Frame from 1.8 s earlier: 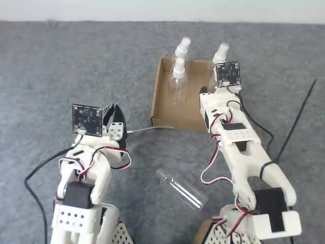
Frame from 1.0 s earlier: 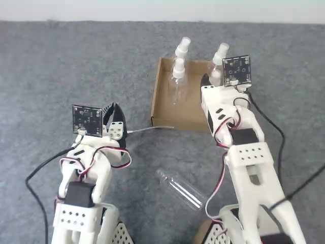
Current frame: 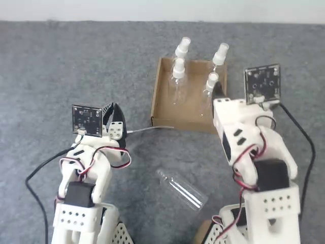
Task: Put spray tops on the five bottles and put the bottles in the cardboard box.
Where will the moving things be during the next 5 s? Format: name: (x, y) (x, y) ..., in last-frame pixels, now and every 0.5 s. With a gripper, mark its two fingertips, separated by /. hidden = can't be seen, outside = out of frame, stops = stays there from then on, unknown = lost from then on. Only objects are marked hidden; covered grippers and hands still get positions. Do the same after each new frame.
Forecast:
left gripper: (113, 103)/(116, 103) (113, 103)/(116, 103) (113, 104)/(116, 104) (101, 101)/(105, 101) (102, 101)/(105, 101) (102, 101)/(105, 101) (100, 101)/(104, 101) (100, 101)/(104, 101) (98, 100)/(102, 101) (99, 107)/(106, 108) (103, 121)/(117, 122)
right gripper: (218, 82)/(246, 83) (197, 138)/(220, 128) (167, 183)/(182, 166) (173, 195)/(186, 178) (174, 196)/(186, 180) (175, 196)/(185, 182) (177, 189)/(187, 176) (192, 166)/(206, 156) (243, 154)/(258, 147) (277, 150)/(293, 144) (275, 152)/(291, 146)

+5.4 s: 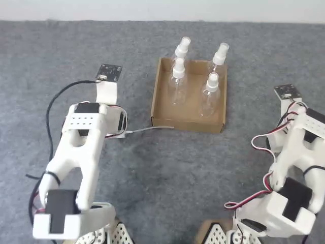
white spray top with tube: (132, 131) (132, 131) (128, 145) (125, 143) (124, 142) (118, 152) (112, 155) (109, 155) (108, 155) (107, 155) (107, 151)
left gripper: (104, 127)/(120, 128) (117, 128)/(132, 131) (120, 135)/(133, 141) (103, 125)/(116, 130) (106, 128)/(120, 124) (108, 141)/(122, 136) (107, 141)/(123, 143) (104, 135)/(119, 139) (104, 133)/(120, 137) (108, 138)/(123, 142) (111, 134)/(120, 136)

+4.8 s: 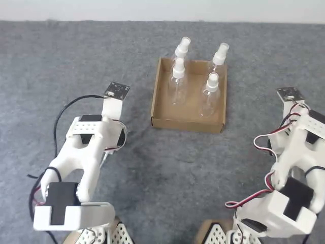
white spray top with tube: (106, 155) (110, 150) (116, 151) (117, 152) (118, 154) (118, 154) (114, 155) (118, 154) (118, 154) (117, 154) (114, 150)
left gripper: (110, 139)/(121, 142) (114, 131)/(121, 133) (118, 130)/(125, 132) (119, 131)/(125, 133) (120, 133)/(126, 135) (120, 133)/(126, 135) (116, 133)/(127, 136) (117, 136)/(130, 140) (116, 138)/(129, 142) (118, 140)/(127, 143) (116, 134)/(123, 136)
right gripper: (271, 154)/(296, 147) (273, 150)/(298, 143) (276, 142)/(301, 135) (273, 144)/(297, 138) (265, 157)/(289, 150) (270, 160)/(295, 153) (271, 160)/(296, 153) (270, 160)/(295, 153) (270, 160)/(294, 152) (269, 160)/(294, 152) (275, 157)/(299, 149)

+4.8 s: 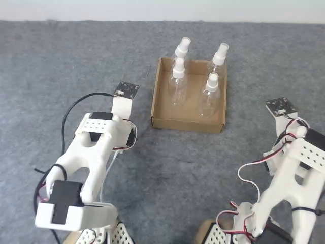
white spray top with tube: (115, 155) (111, 144) (112, 148) (112, 148) (112, 150) (112, 150) (112, 150) (112, 149) (111, 125) (108, 106) (104, 109)
left gripper: (119, 140)/(126, 143) (112, 124)/(119, 125) (112, 128)/(119, 129) (112, 128)/(119, 129) (112, 129)/(119, 130) (112, 129)/(119, 131) (112, 129)/(119, 131) (112, 129)/(119, 130) (108, 102)/(117, 102) (102, 81)/(113, 80) (93, 86)/(105, 84)
right gripper: (269, 160)/(294, 152) (284, 152)/(307, 144) (278, 155)/(302, 150) (273, 146)/(297, 143) (269, 151)/(291, 148) (252, 150)/(272, 146) (214, 140)/(232, 133) (177, 130)/(192, 120) (171, 141)/(185, 130) (165, 150)/(177, 138) (156, 157)/(168, 143)

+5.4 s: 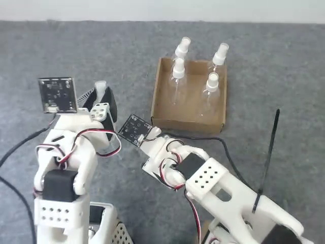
white spray top with tube: (106, 111) (95, 106) (93, 105) (97, 105) (104, 108) (106, 109) (116, 109) (119, 109) (120, 110) (121, 111) (122, 111)
left gripper: (95, 88)/(108, 86) (77, 82)/(90, 78) (72, 80)/(85, 75) (78, 81)/(90, 76) (88, 83)/(100, 78) (90, 83)/(103, 79) (102, 83)/(114, 81) (106, 83)/(119, 81) (107, 85)/(120, 82) (108, 87)/(121, 85) (110, 90)/(123, 88)
right gripper: (146, 166)/(157, 151) (135, 160)/(146, 144) (129, 159)/(140, 143) (130, 159)/(141, 142) (131, 157)/(142, 141) (131, 157)/(142, 141) (131, 157)/(142, 141) (130, 156)/(142, 140) (130, 153)/(142, 136) (130, 147)/(142, 131) (130, 142)/(143, 126)

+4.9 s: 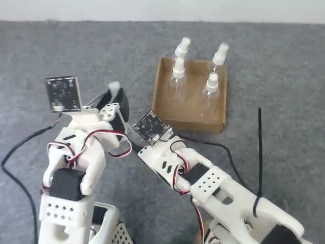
clear plastic bottle: (141, 139) (142, 137) (143, 136) (145, 135) (147, 134) (148, 133) (147, 134) (147, 134) (147, 135) (148, 136) (148, 138)
white spray top with tube: (121, 111) (127, 111) (132, 111) (136, 112) (139, 113) (142, 114) (143, 114) (144, 115) (144, 116) (145, 118) (145, 120)
left gripper: (109, 89)/(121, 87) (115, 91)/(127, 90) (121, 93)/(133, 93) (118, 89)/(131, 90) (112, 84)/(126, 85) (111, 82)/(126, 83) (117, 82)/(131, 84) (122, 83)/(136, 85) (126, 85)/(139, 88) (128, 90)/(140, 93) (129, 94)/(141, 97)
right gripper: (129, 142)/(143, 127) (130, 142)/(145, 124) (131, 141)/(147, 122) (133, 137)/(150, 120) (134, 133)/(152, 118) (135, 130)/(153, 117) (135, 130)/(153, 117) (135, 131)/(153, 117) (135, 132)/(153, 118) (136, 135)/(154, 120) (136, 137)/(154, 122)

